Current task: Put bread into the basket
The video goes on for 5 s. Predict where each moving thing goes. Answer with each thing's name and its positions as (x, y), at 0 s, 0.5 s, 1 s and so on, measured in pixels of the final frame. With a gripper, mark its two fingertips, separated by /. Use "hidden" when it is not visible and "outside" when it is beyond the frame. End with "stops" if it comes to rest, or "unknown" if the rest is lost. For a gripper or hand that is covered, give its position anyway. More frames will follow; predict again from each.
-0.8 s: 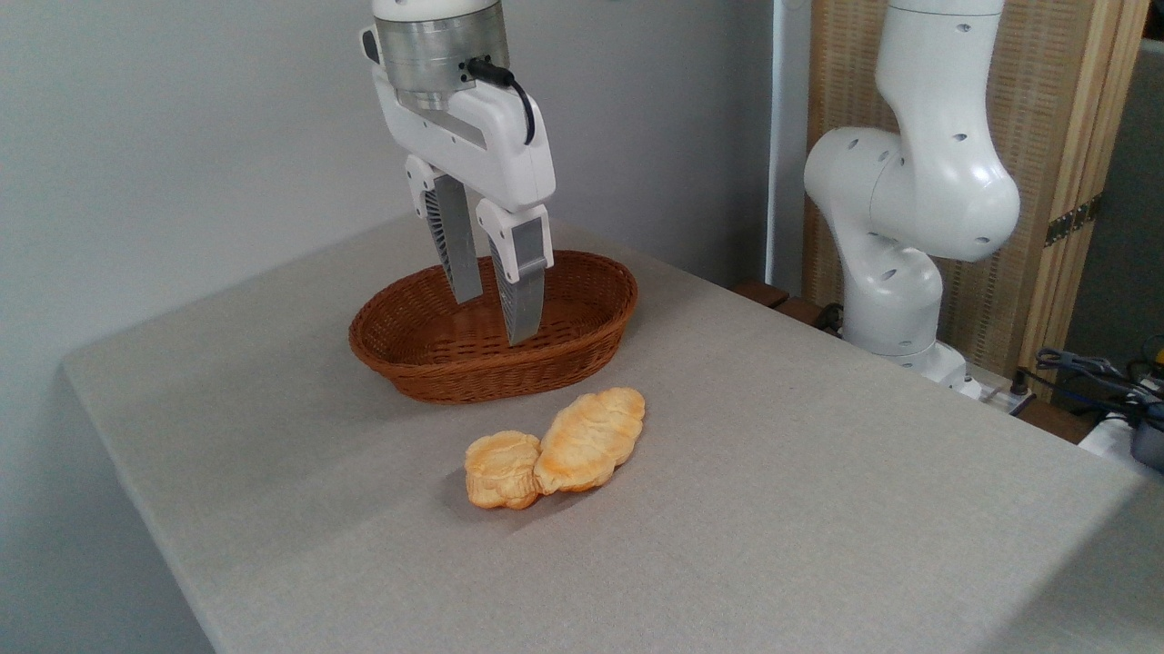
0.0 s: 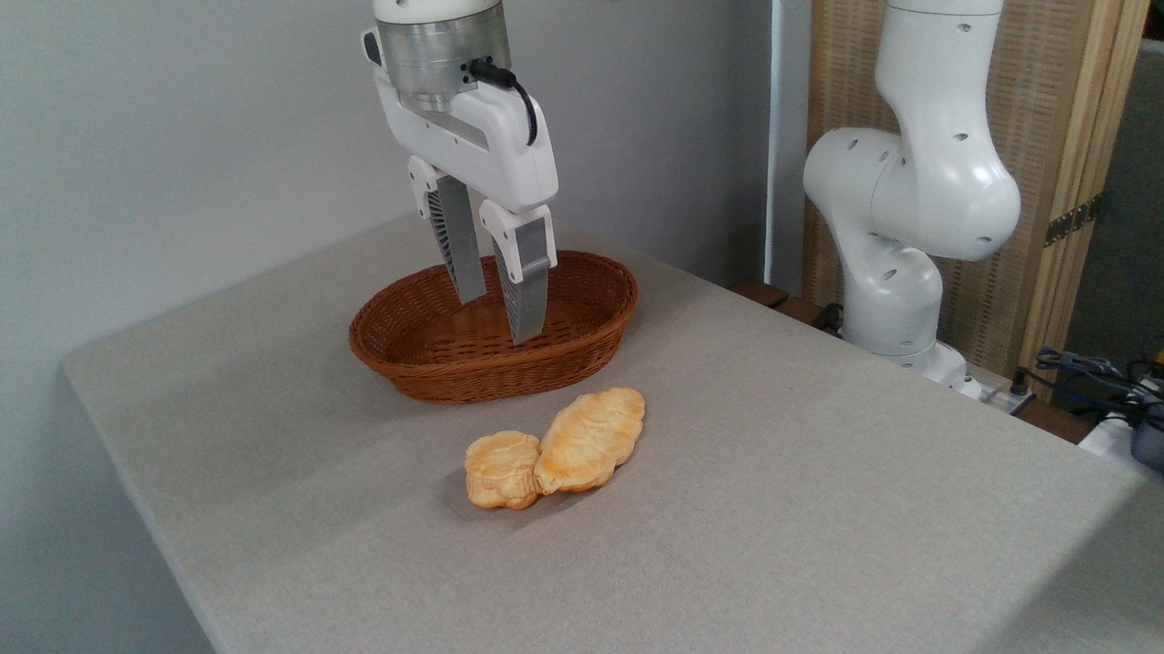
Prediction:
long oval bread: (591, 440) (591, 440) (591, 440) (591, 440) (591, 440) (591, 440) (590, 438) (589, 438) (589, 436) (572, 403) (542, 351)
robot gripper: (473, 298)/(527, 338) (477, 297)/(533, 337) (480, 296)/(536, 336) (491, 307)/(546, 347) (524, 367)/(577, 409) (556, 408)/(614, 450) (557, 425)/(615, 466) (555, 429)/(609, 470) (561, 430)/(601, 461) (550, 399)/(577, 423) (525, 347)/(546, 372)

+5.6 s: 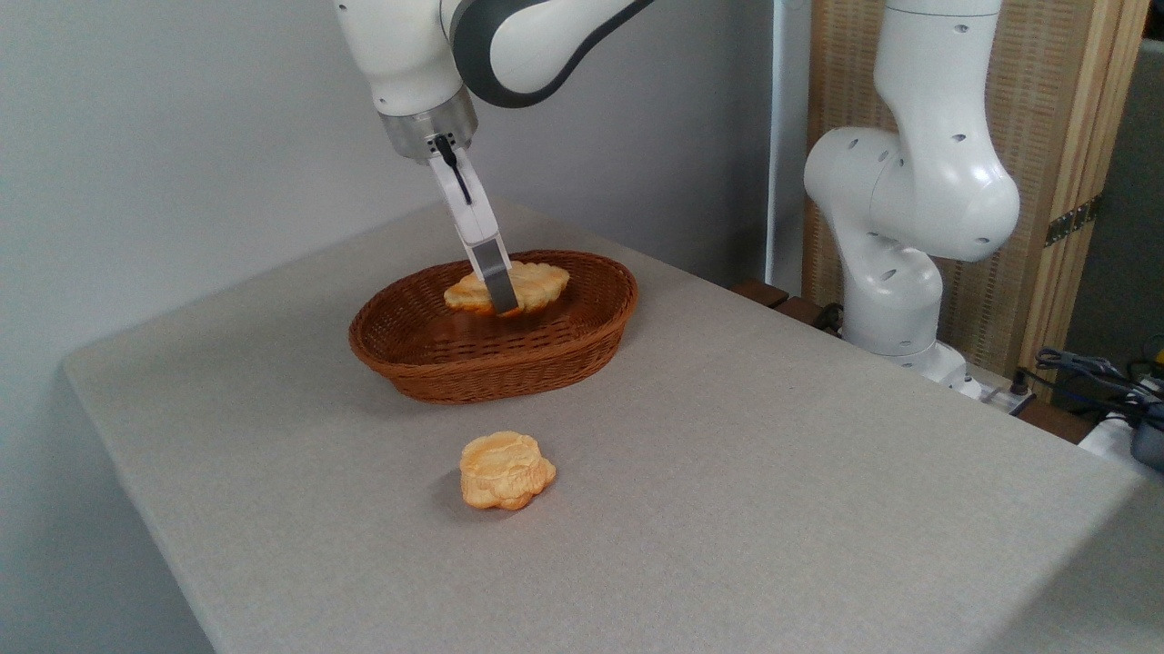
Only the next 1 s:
long oval bread: (507, 289) (502, 320) (500, 332)
robot gripper: (495, 285)/(507, 311) (476, 277)/(501, 315) (467, 286)/(509, 329)

